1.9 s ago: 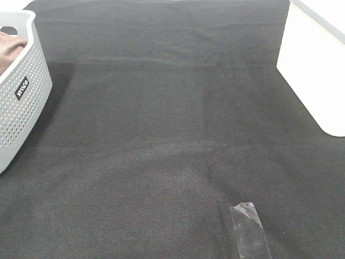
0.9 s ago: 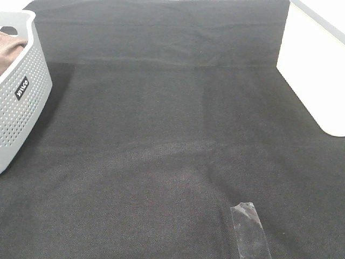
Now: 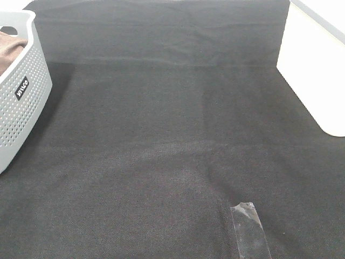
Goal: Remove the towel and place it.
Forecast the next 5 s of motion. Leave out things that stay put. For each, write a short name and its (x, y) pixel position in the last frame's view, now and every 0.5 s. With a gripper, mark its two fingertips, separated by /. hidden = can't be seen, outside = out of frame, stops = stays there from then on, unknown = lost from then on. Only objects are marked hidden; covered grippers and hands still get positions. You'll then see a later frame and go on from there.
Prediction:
brown towel: (8, 52) (8, 52) (8, 52) (8, 52) (8, 52) (8, 52) (8, 52) (8, 51) (8, 45) (11, 35) (40, 43)

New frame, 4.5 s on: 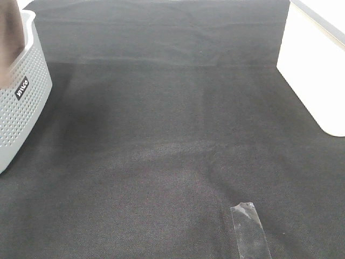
brown towel: (9, 35) (38, 42) (67, 50) (95, 56) (105, 46) (114, 37) (129, 32) (157, 41) (167, 42) (153, 35) (149, 33)

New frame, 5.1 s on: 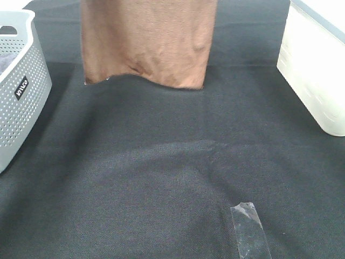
brown towel: (148, 32) (155, 30) (162, 29) (167, 37) (166, 37) (156, 37) (149, 41) (154, 50) (161, 87) (169, 131) (174, 164)
left gripper: outside outside outside outside outside outside outside outside (15, 82)/(16, 80) (28, 170)/(31, 165) (28, 216)/(31, 210)
right gripper: outside outside outside outside outside outside outside outside (291, 58)/(294, 62) (317, 128)/(319, 134) (324, 193)/(326, 199)

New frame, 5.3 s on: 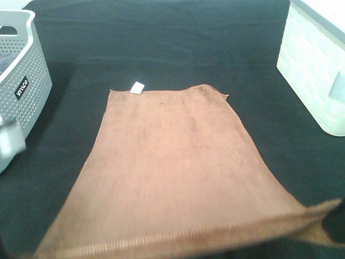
brown towel: (175, 181) (178, 188) stops
left gripper: outside outside outside outside outside outside (35, 237)/(99, 254) (40, 163)/(94, 174) (55, 107)/(95, 109) (72, 105)/(106, 103) (85, 110)/(116, 106)
right gripper: (323, 223)/(326, 229) outside outside outside outside outside (266, 199)/(312, 194) (268, 142)/(315, 143) (256, 92)/(302, 98) (235, 87)/(270, 92) (222, 93)/(252, 100)

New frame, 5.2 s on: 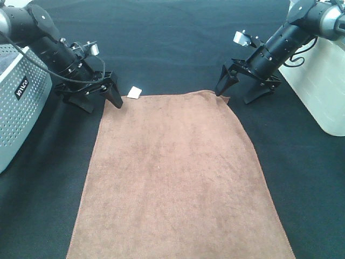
brown towel: (176, 188) (176, 188) (176, 188) (176, 187) (176, 186) (176, 184) (177, 172) (179, 164) (180, 166) (180, 167) (180, 168)
left gripper: (91, 112)/(119, 108) (93, 112)/(121, 107) (104, 109)/(129, 104) (110, 106)/(130, 102) (115, 101)/(126, 99) (119, 93)/(121, 93) (119, 69)/(122, 69) (118, 59)/(121, 58) (118, 64)/(121, 63) (116, 68)/(119, 67) (117, 72)/(121, 70)
right gripper: (217, 96)/(246, 103) (213, 92)/(240, 102) (203, 90)/(231, 100) (199, 94)/(227, 98) (210, 97)/(225, 99) (220, 96)/(222, 96) (221, 68)/(223, 68) (222, 47)/(225, 48) (221, 55)/(224, 56) (218, 58)/(221, 59) (213, 64)/(219, 65)

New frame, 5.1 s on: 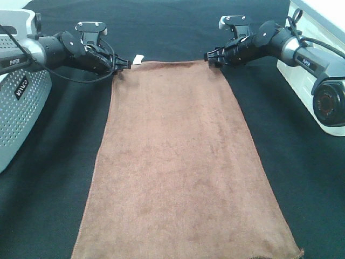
left gripper: (118, 73)/(121, 71) (118, 71)/(123, 67) (118, 72)/(123, 68) (118, 72)/(123, 68) (118, 72)/(123, 68) (118, 72)/(123, 68) (118, 72)/(123, 68) (118, 72)/(123, 68) (118, 72)/(123, 68) (118, 72)/(123, 68) (122, 69)/(129, 66)
right gripper: (212, 65)/(218, 67) (216, 56)/(223, 59) (216, 63)/(223, 65) (217, 65)/(224, 68) (215, 63)/(223, 68) (212, 63)/(222, 67) (213, 64)/(216, 64) (214, 65)/(216, 65) (214, 67)/(219, 68) (213, 63)/(223, 66) (211, 36)/(222, 38)

